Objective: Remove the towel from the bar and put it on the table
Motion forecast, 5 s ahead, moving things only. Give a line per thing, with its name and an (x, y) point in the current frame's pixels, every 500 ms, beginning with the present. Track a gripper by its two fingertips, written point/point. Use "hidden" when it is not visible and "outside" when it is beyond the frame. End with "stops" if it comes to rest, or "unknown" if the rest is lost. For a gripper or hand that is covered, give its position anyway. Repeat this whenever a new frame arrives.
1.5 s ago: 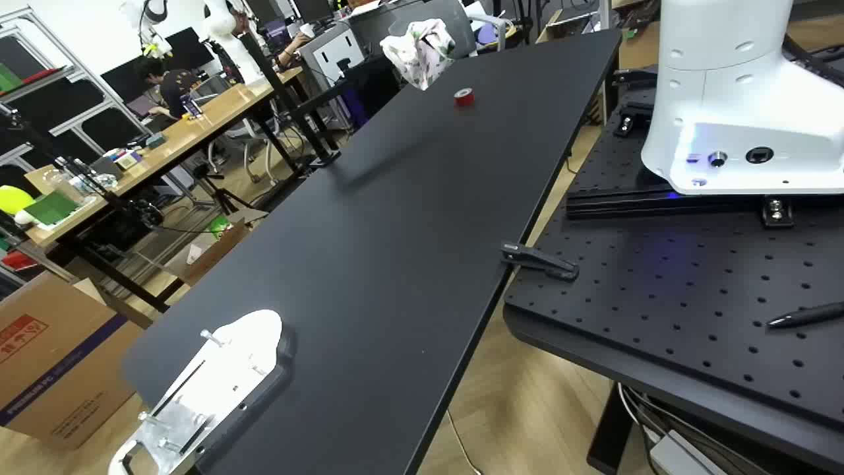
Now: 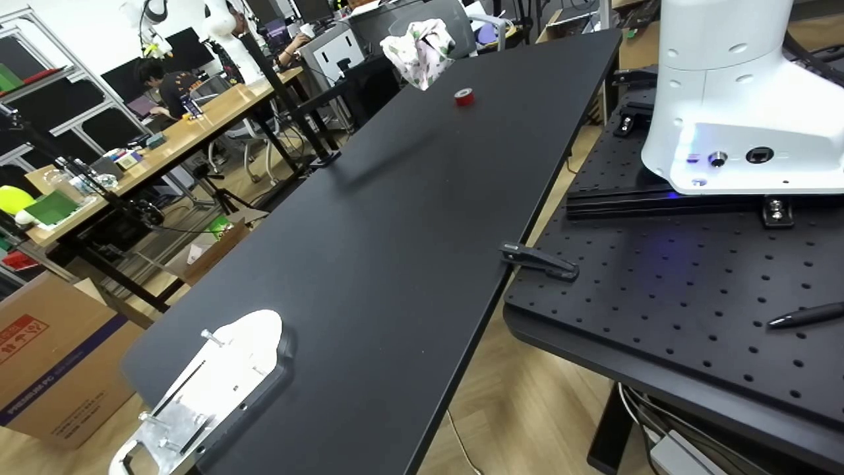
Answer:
white patterned towel: (418, 53) (418, 53) (418, 53) (418, 53) (418, 53) (418, 53) (415, 55) (407, 66) (397, 108) (405, 144) (411, 151)
black robot gripper: outside outside outside outside outside outside (407, 42)/(414, 38) (397, 50)/(402, 47) (381, 82)/(387, 78) (380, 110)/(388, 104) (384, 123)/(395, 108)

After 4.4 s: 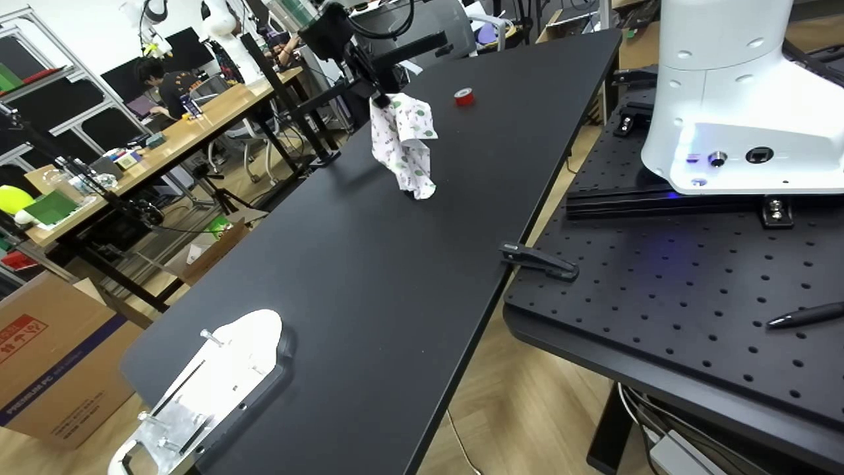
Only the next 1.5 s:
white patterned towel: (404, 142) (409, 150) (415, 157) (419, 162)
black robot gripper: (380, 107)/(386, 103) (383, 120)/(393, 107) (387, 134)/(400, 112) (389, 142)/(405, 115)

